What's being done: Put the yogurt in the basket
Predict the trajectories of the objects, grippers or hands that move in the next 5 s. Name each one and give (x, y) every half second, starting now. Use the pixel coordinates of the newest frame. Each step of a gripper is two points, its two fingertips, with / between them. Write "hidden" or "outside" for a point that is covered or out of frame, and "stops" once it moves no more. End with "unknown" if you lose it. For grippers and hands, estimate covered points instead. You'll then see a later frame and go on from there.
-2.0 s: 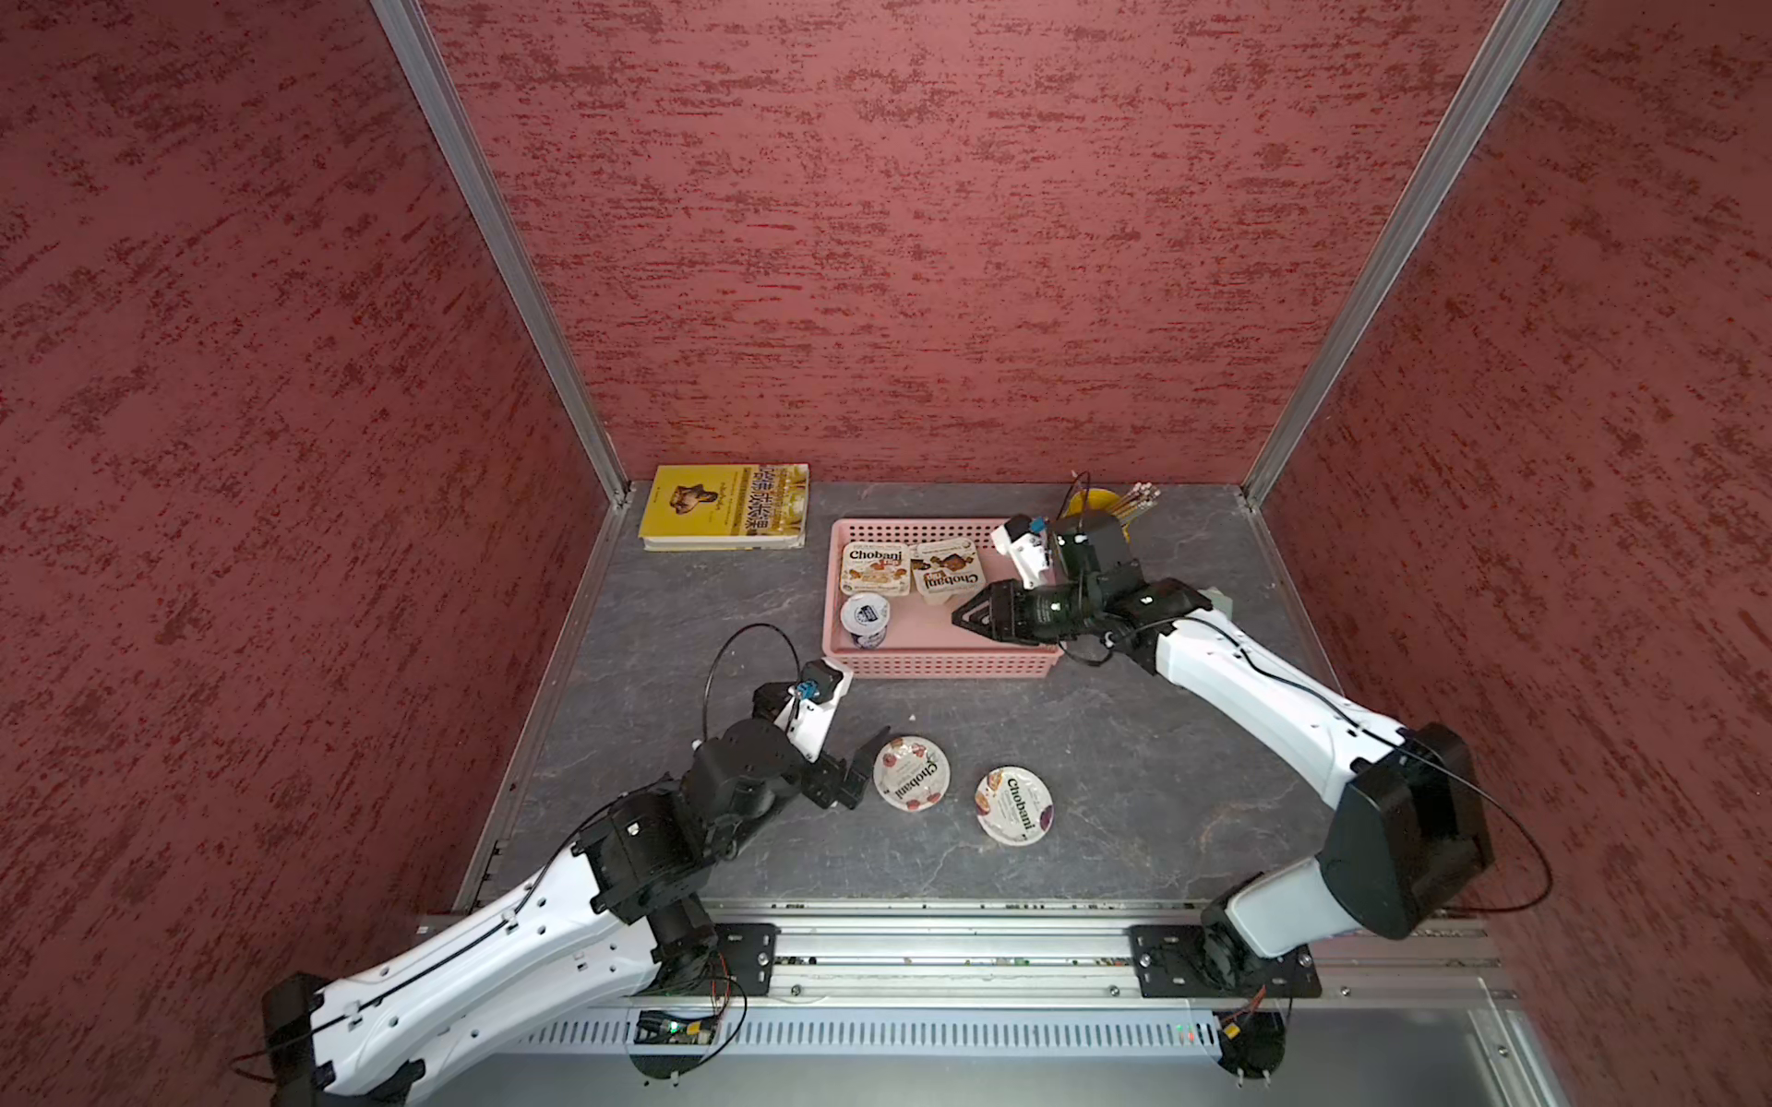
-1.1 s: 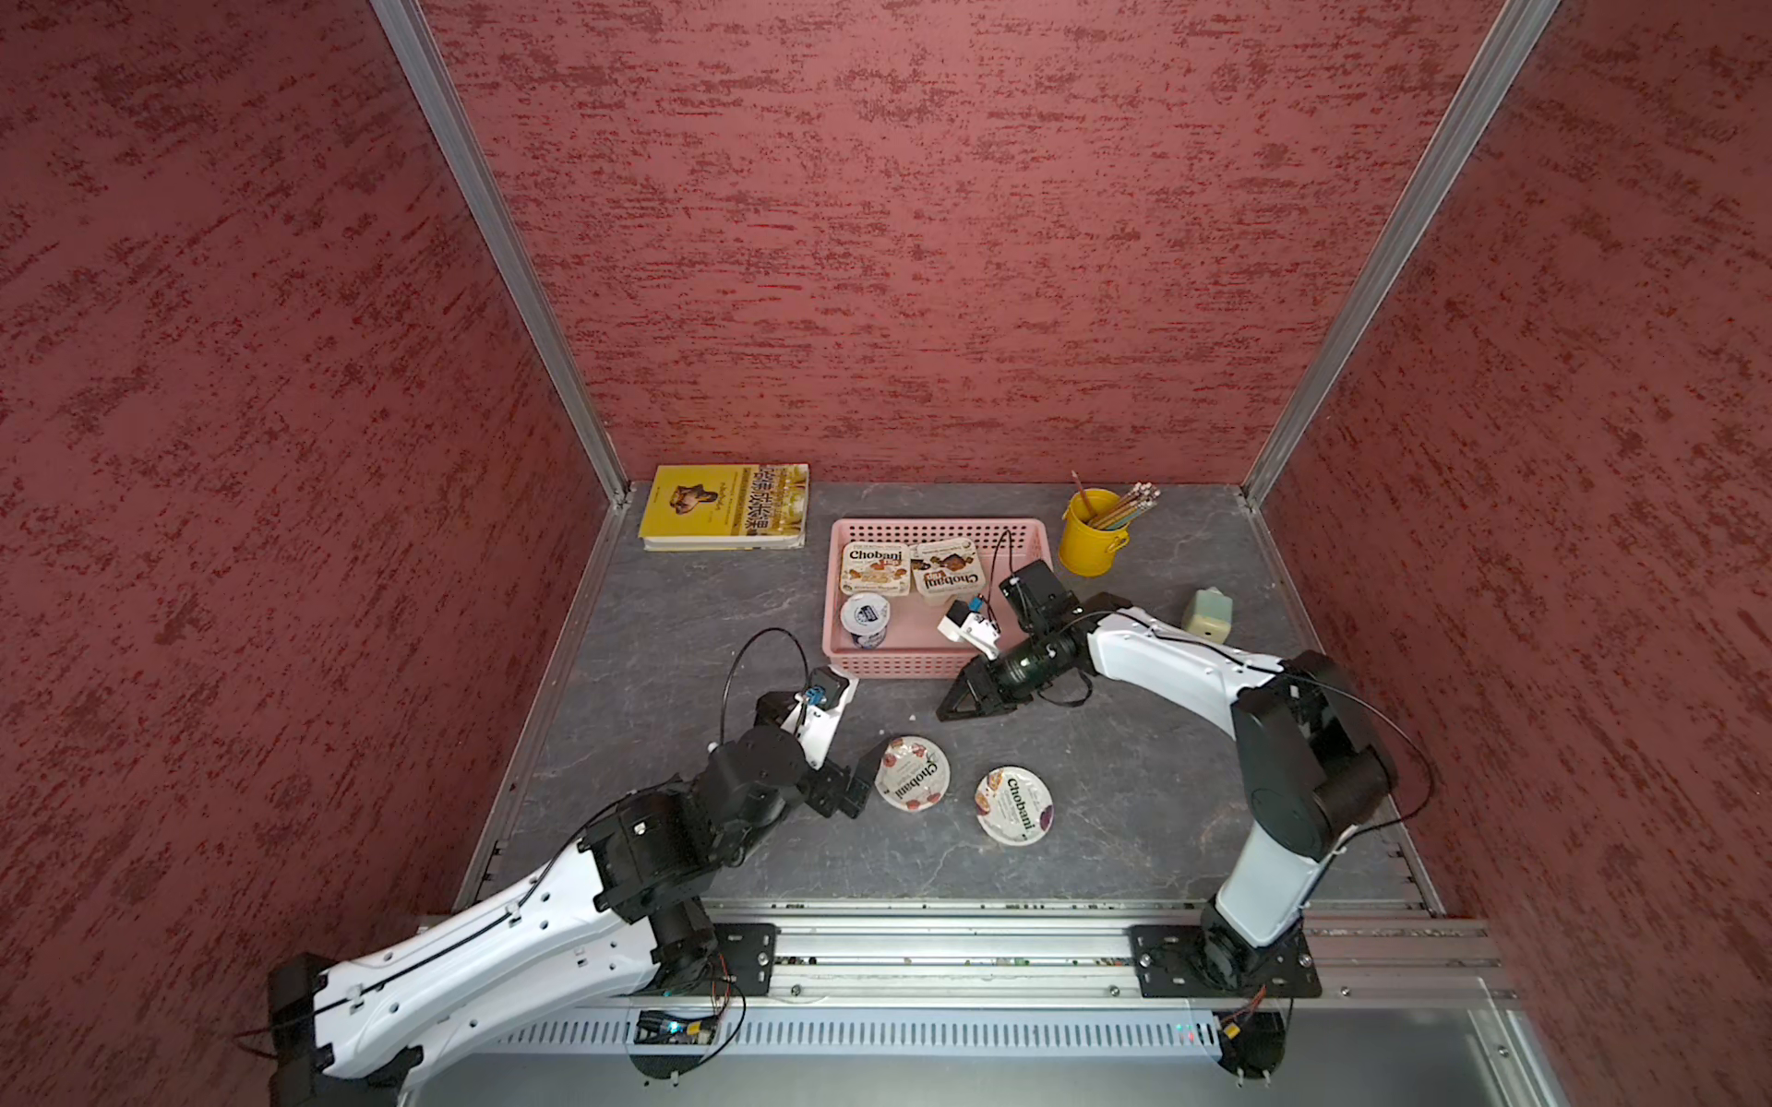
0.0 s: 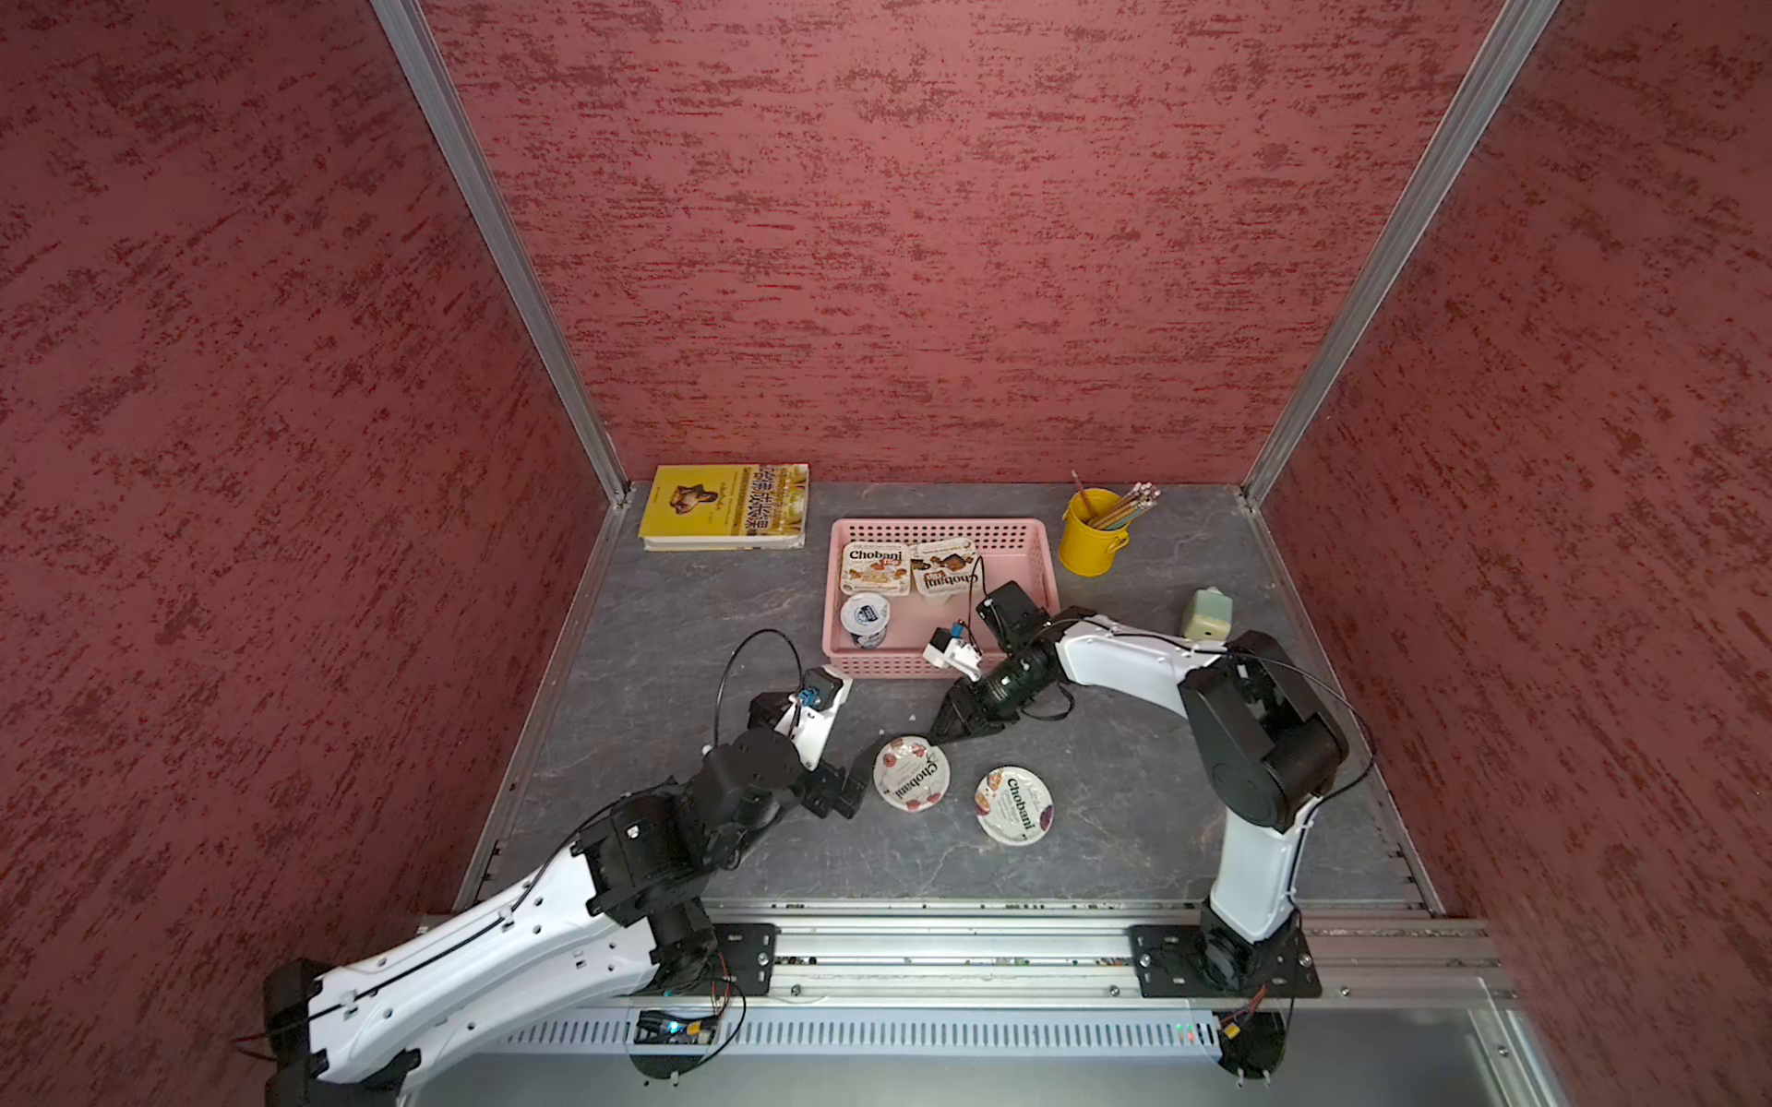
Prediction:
round white Chobani yogurt cup: (911, 772) (911, 772) (909, 772) (906, 770) (905, 722) (907, 657) (911, 618) (917, 608) (922, 617) stops
robot's right gripper: (929, 742)/(938, 741) (929, 745)/(935, 744) (929, 745)/(932, 745) (929, 747)/(929, 747) (929, 683)/(929, 683) (946, 620)/(946, 620) (940, 591)/(940, 591) (951, 585)/(951, 586) (953, 601)/(953, 601) (955, 608)/(955, 608) (962, 618)/(962, 618)

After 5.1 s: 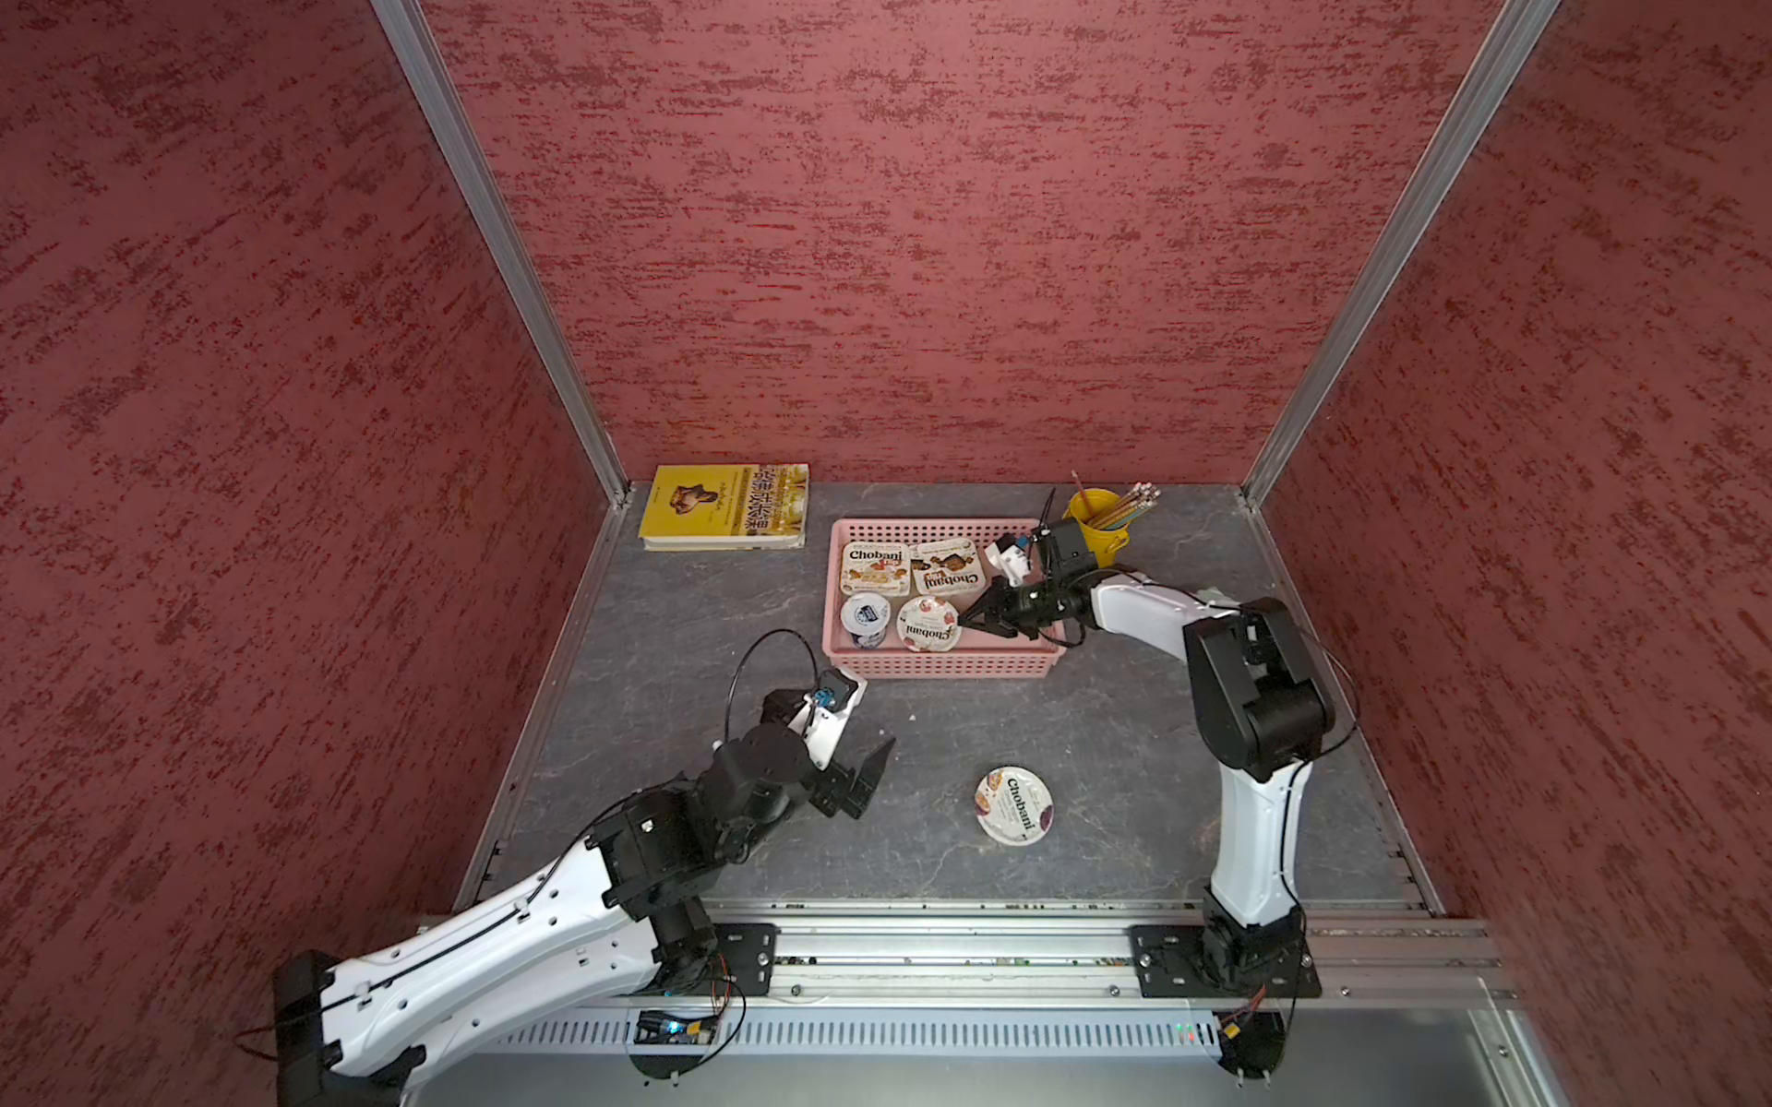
round white Chobani yogurt cup: (1013, 805) (1013, 805) (1013, 805) (1013, 805) (1013, 805) (1013, 805) (1013, 805) (1013, 805) (1010, 805) (1002, 794) (995, 739)
robot's left gripper: (824, 693)/(890, 742) (826, 693)/(892, 743) (828, 693)/(893, 743) (836, 687)/(902, 737) (858, 683)/(921, 735) stops
robot's right gripper: (964, 620)/(964, 620) (960, 619)/(971, 625) (965, 595)/(979, 601) (1006, 640)/(1023, 645) (1034, 732)/(1050, 740) (1036, 764)/(1050, 773) (1035, 772)/(1043, 778) (1035, 781)/(1041, 784) (1036, 786)/(1039, 788) (1035, 786)/(1035, 786) (1028, 725)/(1029, 725)

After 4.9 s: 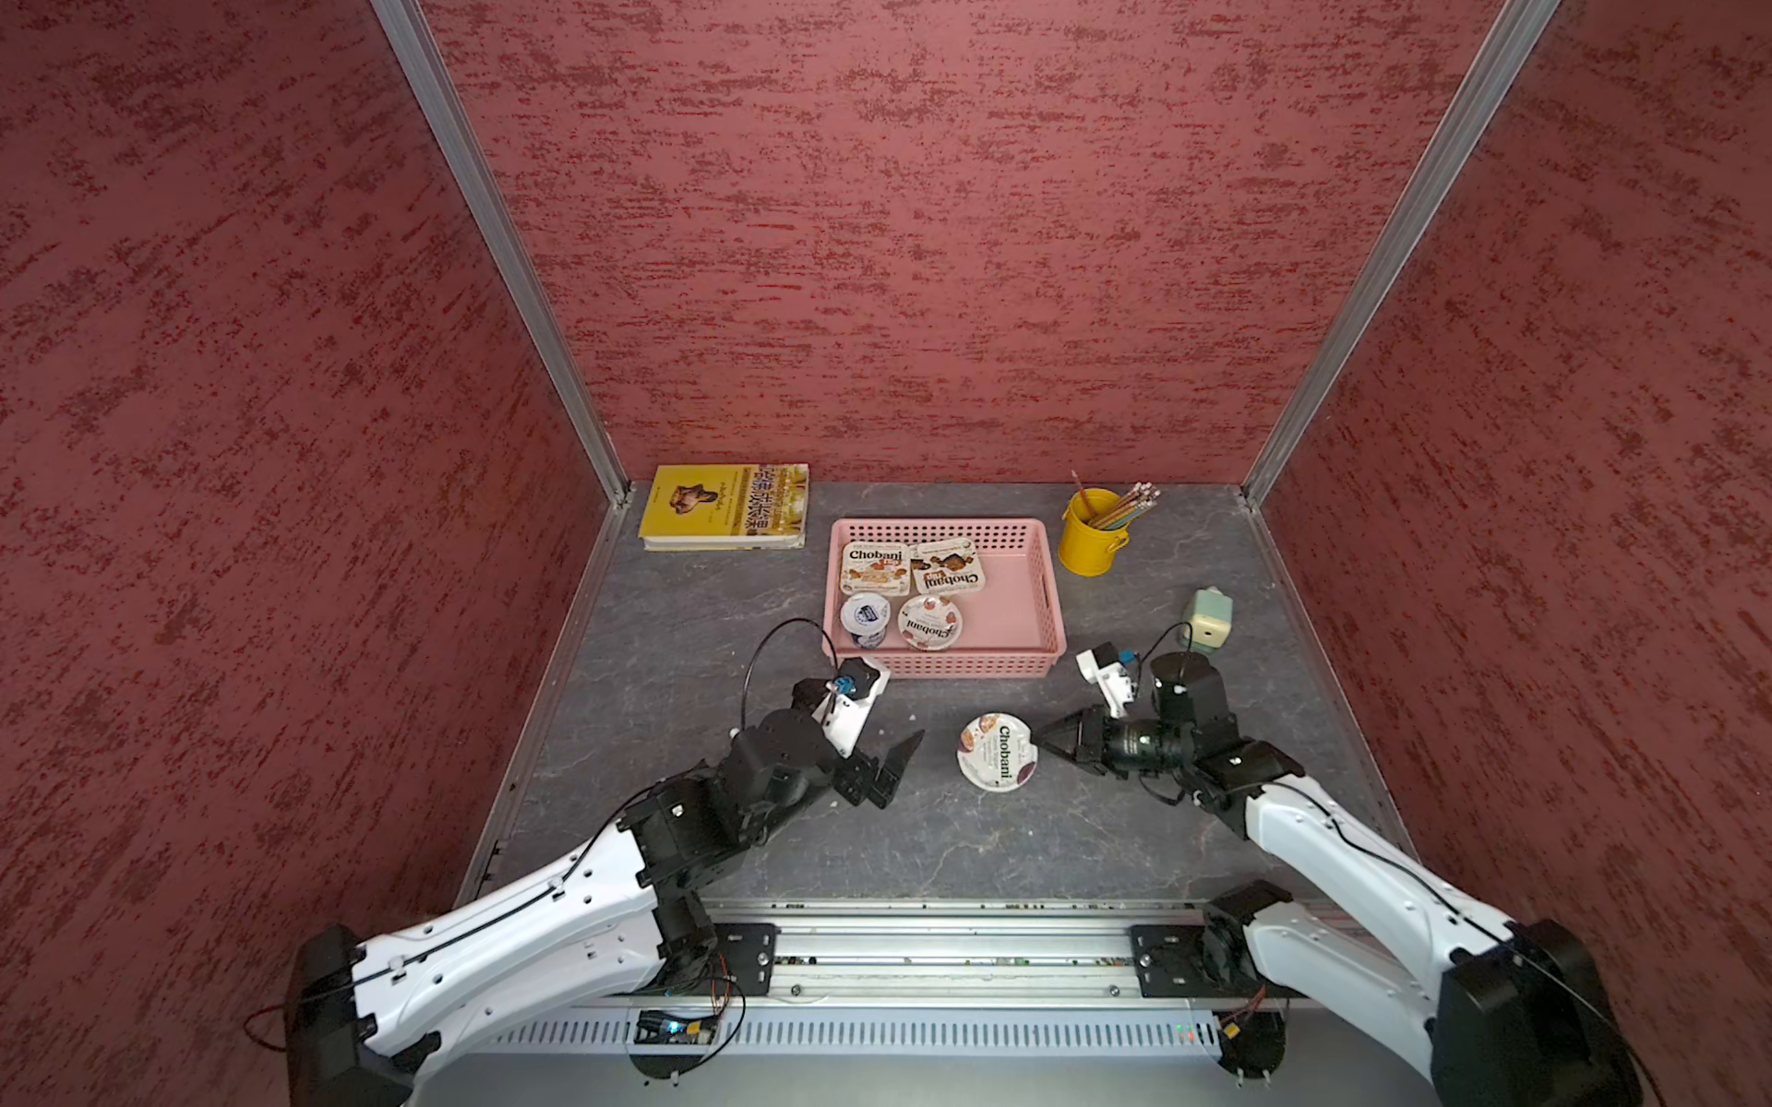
round white Chobani yogurt cup: (997, 753) (989, 682) (986, 616) (989, 588) (991, 593) (994, 604) stops
robot's left gripper: (856, 684)/(920, 734) (850, 687)/(914, 736) (851, 687)/(915, 737) (849, 686)/(913, 735) (845, 684)/(910, 731) (844, 685)/(908, 732) (843, 685)/(908, 732) (844, 685)/(908, 732) (844, 686)/(909, 733) (843, 685)/(907, 732) (804, 622)/(879, 657)
robot's right gripper: (1030, 739)/(1031, 739) (1022, 679)/(1023, 680) (1029, 593)/(1030, 593) (1022, 574)/(1023, 574) (1022, 586)/(1023, 586) (1028, 589)/(1028, 589) (1030, 595)/(1030, 595) (1027, 597)/(1033, 600) (1022, 589)/(1040, 596) (1033, 568)/(1076, 577) (1123, 583)/(1195, 580)

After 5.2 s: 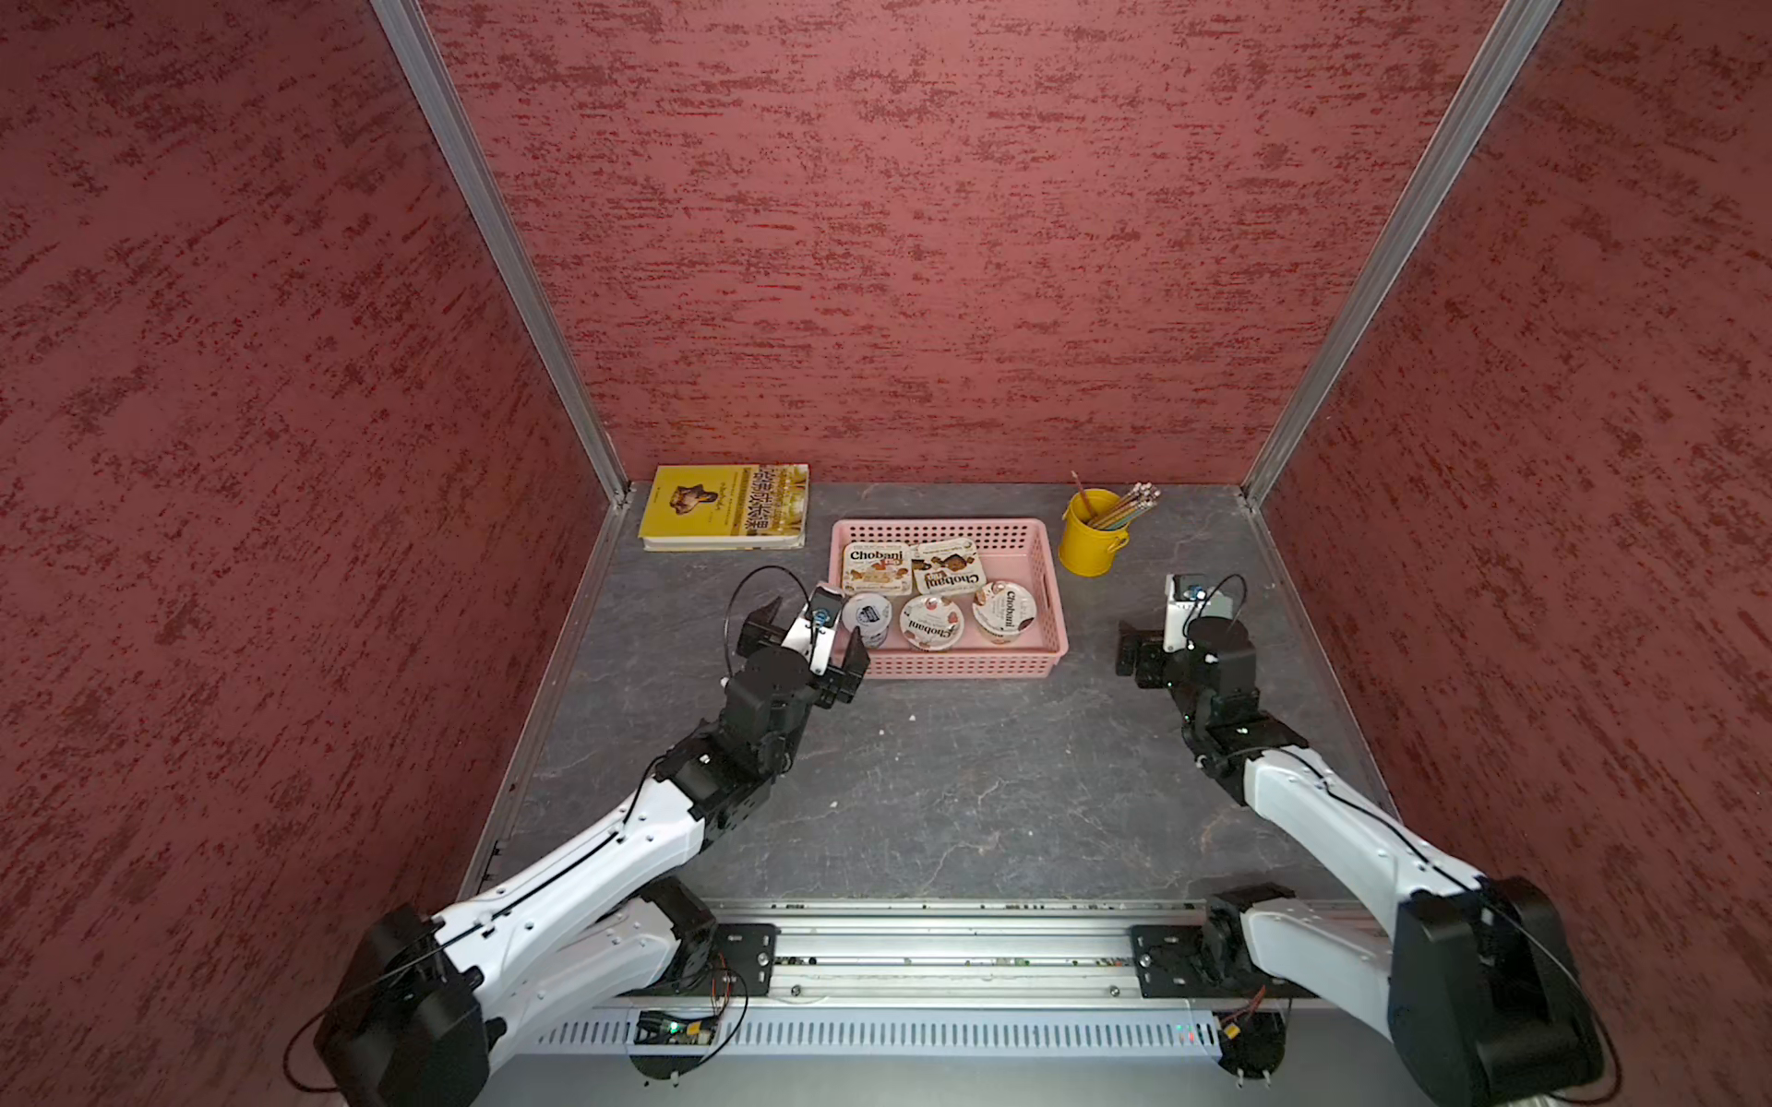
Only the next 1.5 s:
robot's left gripper: (780, 600)/(853, 629) (695, 619)/(768, 620) (684, 619)/(752, 617) (698, 613)/(763, 613)
robot's right gripper: (1124, 624)/(1194, 622) (1136, 653)/(1201, 658) (1131, 608)/(1196, 611) (1131, 608)/(1196, 611)

